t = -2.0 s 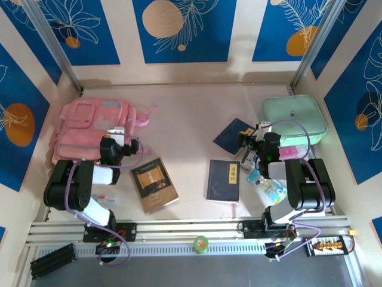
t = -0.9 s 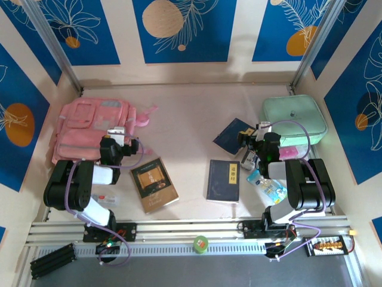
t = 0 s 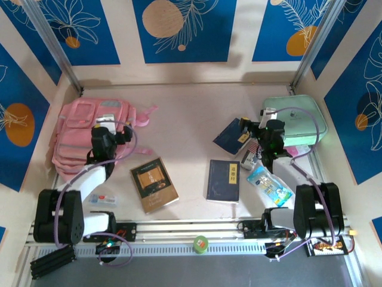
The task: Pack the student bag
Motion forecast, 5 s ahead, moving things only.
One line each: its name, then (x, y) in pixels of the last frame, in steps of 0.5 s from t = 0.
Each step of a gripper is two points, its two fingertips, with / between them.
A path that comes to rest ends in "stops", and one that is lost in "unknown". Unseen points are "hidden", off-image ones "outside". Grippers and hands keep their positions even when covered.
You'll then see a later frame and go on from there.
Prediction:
pink backpack: (94, 137) (94, 137) (94, 137) (114, 126) (158, 117) (162, 116) (163, 115) (168, 114) (178, 112) (175, 116) (173, 118)
robot's left gripper: (104, 126)/(126, 124) (98, 132)/(118, 125) (90, 135)/(108, 126) (110, 120)/(128, 116) (156, 116)/(173, 115) (150, 114)/(168, 110) (145, 154)/(159, 146) (149, 151)/(161, 143) (147, 140)/(162, 132) (169, 145)/(184, 146) (189, 141)/(195, 141)
robot's right gripper: (245, 119)/(266, 121) (210, 123)/(228, 124) (190, 135)/(207, 135) (186, 137)/(202, 138) (193, 135)/(209, 139) (195, 125)/(206, 134) (192, 123)/(200, 129) (195, 124)/(196, 124) (203, 123)/(204, 123) (203, 127)/(203, 128) (200, 125)/(200, 126)

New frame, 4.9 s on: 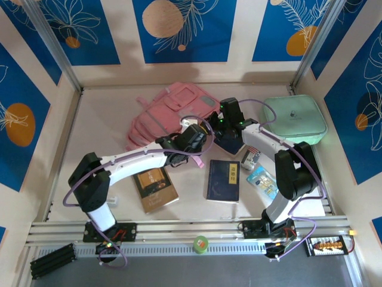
pink backpack: (173, 118) (173, 118) (171, 118) (166, 118) (163, 118) (163, 118) (163, 118) (165, 118) stops
robot's left gripper: (189, 141)/(196, 142) (190, 138)/(194, 138) (187, 137)/(193, 136) (174, 137)/(181, 135) (173, 135)/(178, 133) (174, 132)/(179, 131) (177, 130)/(178, 130) (166, 143)/(166, 143) (155, 157)/(159, 156) (157, 156)/(160, 156) (150, 158)/(150, 158)
robot's right gripper: (201, 126)/(201, 127) (199, 122)/(199, 122) (199, 121)/(199, 122) (189, 116)/(189, 117) (186, 117)/(187, 117) (186, 117)/(187, 117) (187, 117)/(187, 117) (192, 118)/(193, 118) (194, 119)/(194, 119) (194, 119)/(194, 119) (201, 120)/(202, 120)

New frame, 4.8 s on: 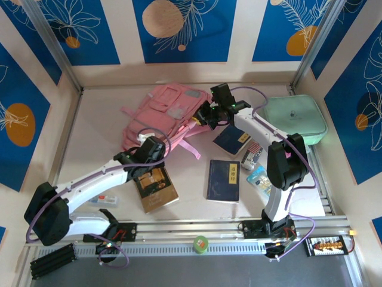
robot's right gripper: (195, 119)/(195, 119) (202, 118)/(203, 119) (206, 116)/(213, 122) (185, 146)/(194, 155) (180, 147)/(188, 155) (183, 144)/(186, 147) (192, 132)/(196, 135) (184, 144)/(191, 153) (182, 149)/(184, 151) (181, 145)/(182, 146) (182, 141)/(183, 142)

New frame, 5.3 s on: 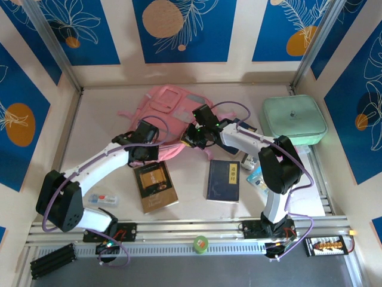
pink backpack: (171, 122) (171, 123) (180, 120) (186, 119) (186, 119) (186, 120) (186, 120) (185, 118) (184, 116) (181, 113) (178, 111)
robot's left gripper: (150, 154)/(151, 154) (144, 156)/(145, 156) (161, 150)/(162, 150) (194, 147)/(194, 147) (195, 148)/(195, 148) (189, 151)/(189, 151) (169, 150)/(170, 150) (161, 146)/(161, 146) (155, 139)/(155, 139) (149, 131)/(150, 131) (128, 135)/(140, 135)
robot's right gripper: (184, 140)/(185, 141) (195, 134)/(196, 134) (208, 125)/(216, 132) (215, 133)/(225, 146) (204, 135)/(215, 148) (213, 146)/(214, 147) (216, 142)/(217, 143) (215, 139)/(217, 140) (213, 136)/(215, 137) (210, 133)/(211, 134) (198, 131)/(200, 133)

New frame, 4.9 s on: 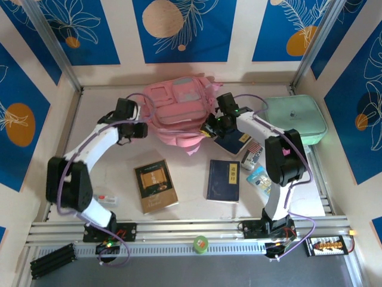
brown and black book: (156, 186) (156, 186) (156, 186) (156, 186) (157, 186) (160, 183) (166, 180) (168, 178) (165, 178) stops
robot's left gripper: (133, 131)/(143, 131) (117, 160)/(137, 154) (125, 182)/(143, 173) (134, 185)/(148, 176) (138, 186)/(147, 179) (141, 183)/(149, 176) (148, 176)/(154, 172) (151, 175)/(158, 171) (144, 177)/(154, 170) (142, 180)/(153, 172) (145, 181)/(155, 173)
robot's right gripper: (202, 132)/(203, 133) (189, 129)/(201, 133) (165, 170)/(175, 167) (168, 172)/(173, 171) (169, 171)/(173, 170) (171, 169)/(173, 169) (173, 166)/(176, 166) stops

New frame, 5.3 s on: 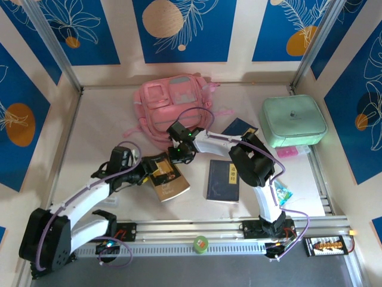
pink backpack: (173, 113) (173, 113) (173, 113) (173, 113) (173, 113) (173, 113) (173, 113) (173, 113) (173, 113) (168, 117) (155, 126)
brown and black book: (166, 176) (163, 163) (160, 150) (165, 121) (169, 111) (170, 108) (170, 110) (179, 112) (208, 116) (221, 122) (211, 133)
robot's left gripper: (151, 175)/(158, 168) (156, 171)/(159, 168) (150, 151)/(152, 149) (156, 115)/(157, 112) (160, 105)/(160, 102) (161, 107)/(162, 105) (160, 111)/(160, 109) (157, 122)/(162, 112) (161, 122)/(180, 121) (166, 121)/(183, 124) (154, 143)/(170, 144)
robot's right gripper: (174, 162)/(175, 162) (174, 162)/(176, 162) (181, 143)/(193, 145) (195, 125)/(202, 138) (183, 114)/(185, 131) (187, 103)/(185, 117) (187, 110)/(187, 118) (195, 115)/(195, 117) (231, 113)/(232, 115) (234, 128)/(235, 130) (223, 137)/(224, 139)

